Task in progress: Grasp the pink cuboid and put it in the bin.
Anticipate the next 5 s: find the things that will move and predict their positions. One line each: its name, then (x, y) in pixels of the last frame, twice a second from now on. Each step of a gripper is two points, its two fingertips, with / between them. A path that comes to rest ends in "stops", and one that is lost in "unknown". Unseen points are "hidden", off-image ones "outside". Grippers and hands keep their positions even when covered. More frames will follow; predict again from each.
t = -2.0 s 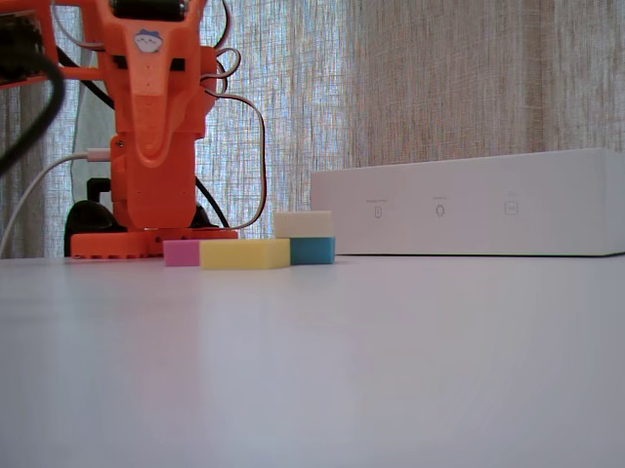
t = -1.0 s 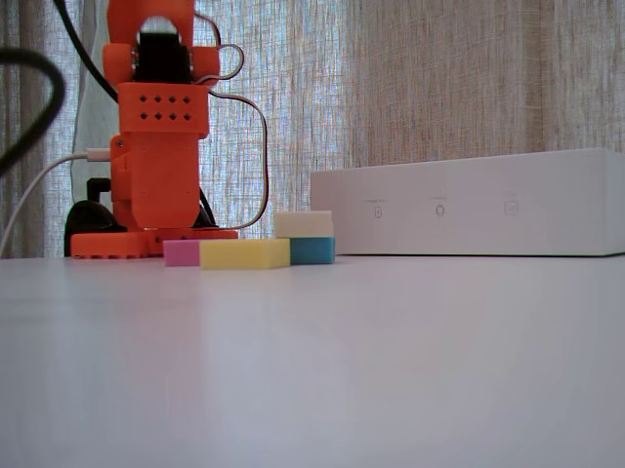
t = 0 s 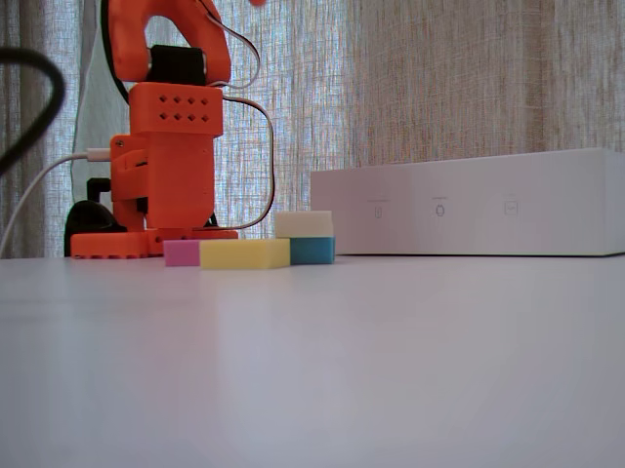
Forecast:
pink cuboid: (187, 253) (187, 253) (188, 253) (188, 253) (188, 253) hidden hidden hidden (514, 52) (474, 128) hidden
orange robot gripper: (257, 4)/(202, 0) (231, 140)/(184, 117) (197, 228)/(183, 207) (195, 244)/(186, 235) (193, 259)/(188, 264) outside outside outside (496, 76)/(530, 28) (453, 150)/(504, 104) (445, 159)/(542, 82)

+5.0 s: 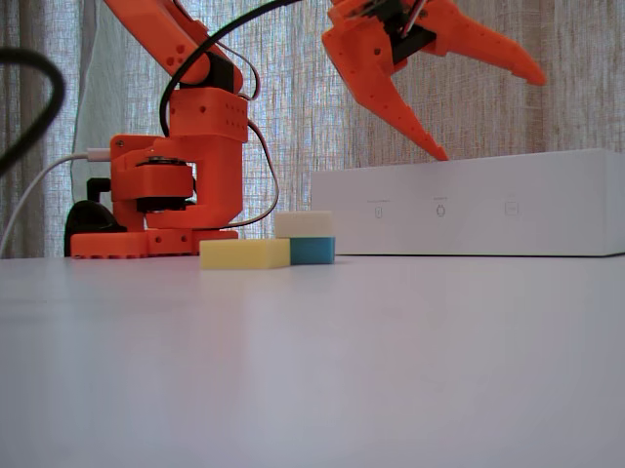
orange robot gripper: (445, 159)/(542, 82) outside outside outside outside (242, 165)/(255, 130) (244, 168)/(247, 152) (244, 170)/(244, 161) stops

